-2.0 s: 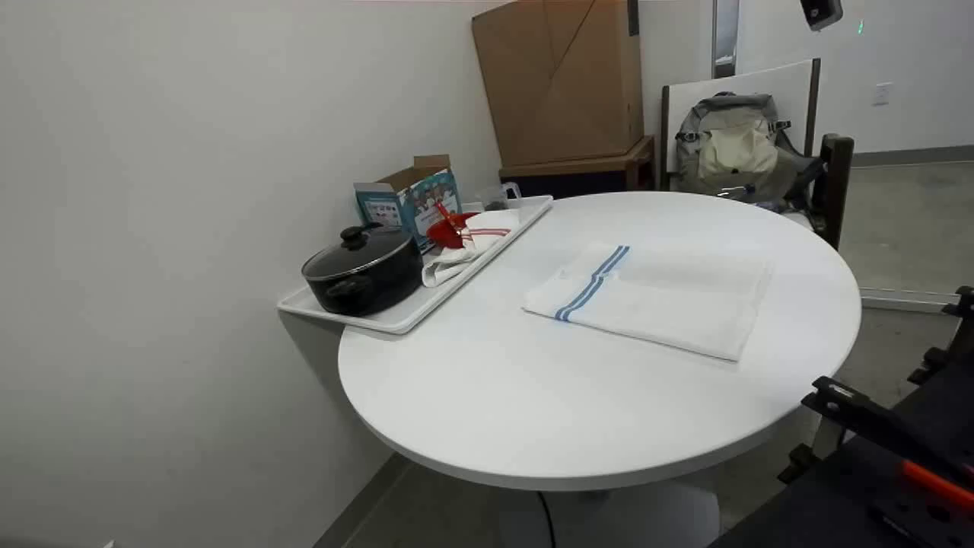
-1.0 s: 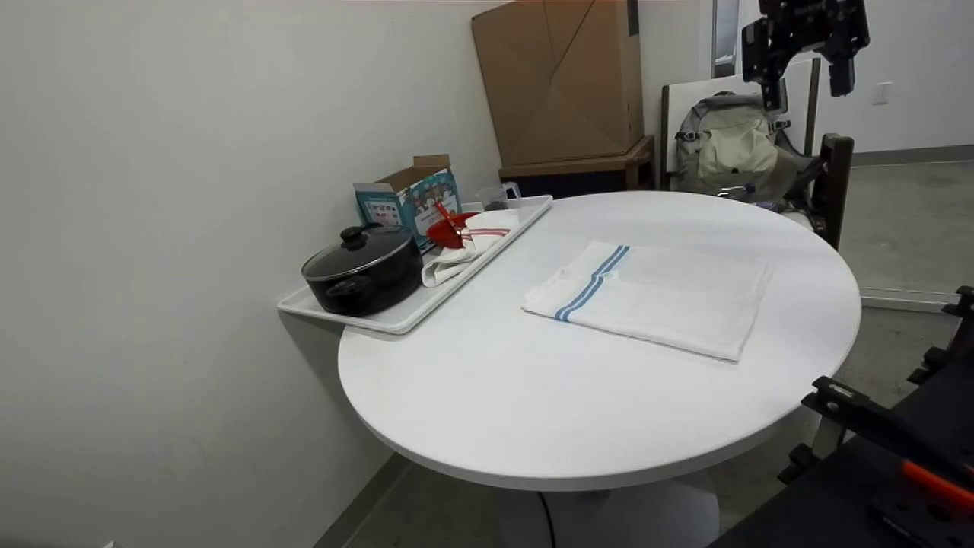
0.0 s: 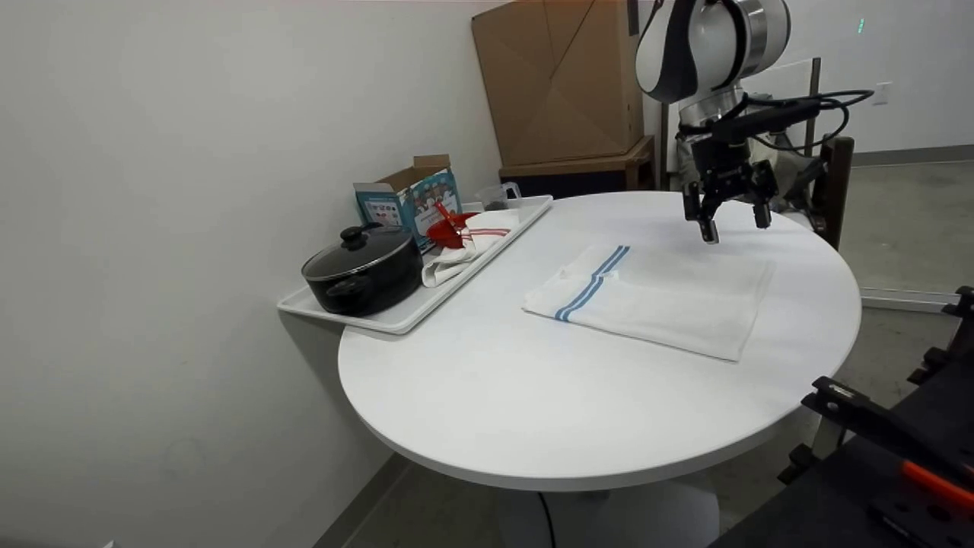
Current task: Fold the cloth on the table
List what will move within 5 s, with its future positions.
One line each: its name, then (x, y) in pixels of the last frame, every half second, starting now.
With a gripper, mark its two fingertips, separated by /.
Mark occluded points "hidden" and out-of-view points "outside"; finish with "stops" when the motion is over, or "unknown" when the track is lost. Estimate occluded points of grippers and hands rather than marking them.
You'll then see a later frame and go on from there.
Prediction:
white cloth with blue stripes: (659, 295) (659, 295) (660, 295) (661, 295) (664, 294) (665, 290) (660, 287) (653, 286) (656, 309) (649, 321) (657, 337)
gripper: (765, 227)/(718, 244) (793, 248)/(744, 264) (799, 247)/(750, 263) (786, 253)/(740, 268) (771, 259)/(746, 267) (749, 258)/(746, 259) (706, 232)/(704, 233) (676, 249)/(673, 250) (659, 276)/(657, 277) (653, 274)/(652, 275) (761, 339)/(767, 348)

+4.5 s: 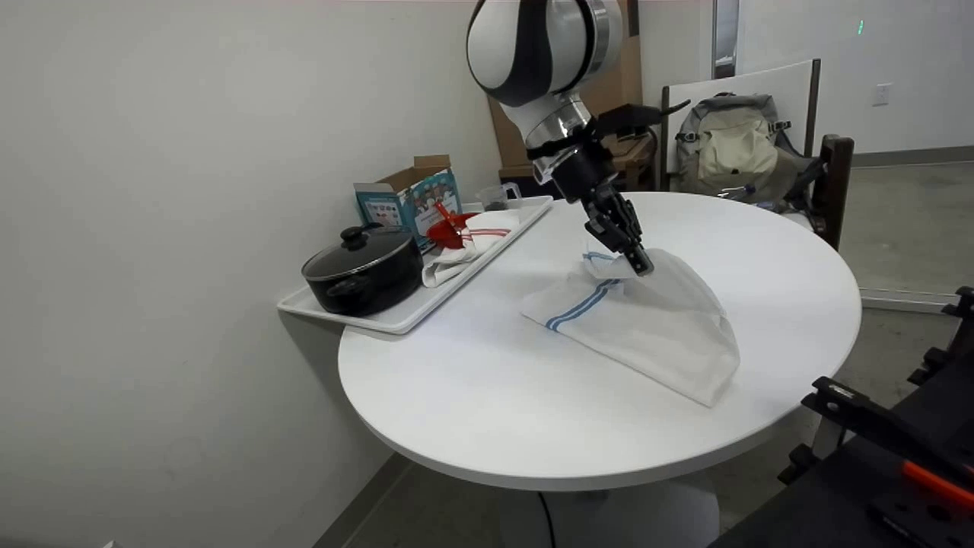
white cloth with blue stripes: (648, 320) (657, 336) (665, 352) (673, 367) stops
gripper: (650, 271)/(649, 272) (756, 339)/(761, 347) (763, 287)/(795, 308) (731, 250)/(773, 273) (731, 279)/(783, 298) (735, 314)/(798, 331) (733, 314)/(790, 329) (676, 344)/(723, 381) (684, 329)/(730, 373) (724, 337)/(779, 382) (739, 351)/(800, 397)

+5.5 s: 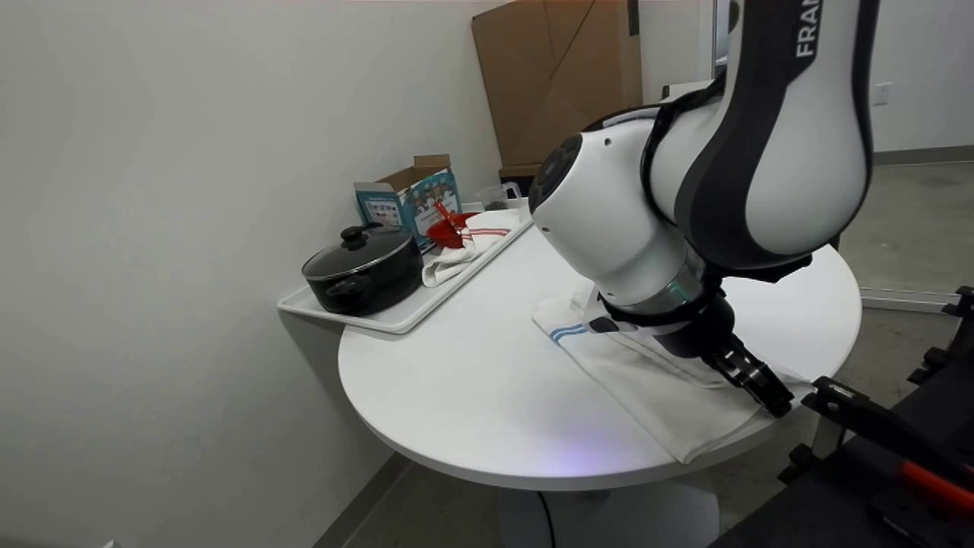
white cloth with blue stripes: (673, 367) (685, 366) (697, 365) (692, 320) (691, 263) (685, 233) (655, 247) (626, 260) (611, 256) (609, 257) (617, 264)
gripper: (725, 368)/(776, 409) (731, 375)/(748, 390) (767, 357)/(775, 363) (764, 296)/(771, 302) (745, 213)/(750, 215) (730, 171)/(732, 172) (697, 196)/(698, 197) (657, 203)/(660, 204) (642, 199)/(644, 200) (640, 200)/(642, 200) (653, 213)/(655, 214)

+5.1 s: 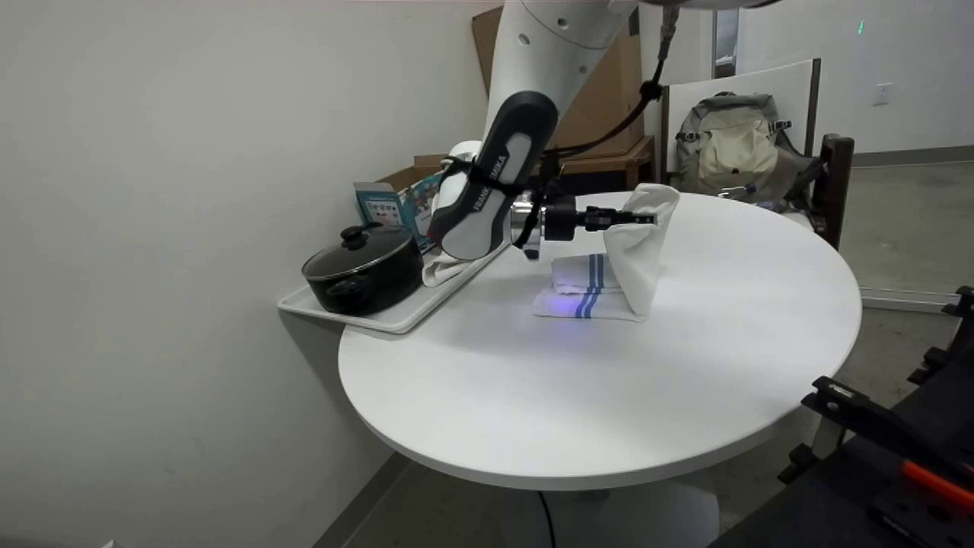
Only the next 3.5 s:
gripper: (656, 218)/(658, 218) (654, 231)/(657, 232) (646, 229)/(651, 230) (646, 229)/(651, 230) (603, 202)/(611, 213) (534, 154)/(526, 178) (553, 129)/(527, 161) (569, 120)/(536, 158)

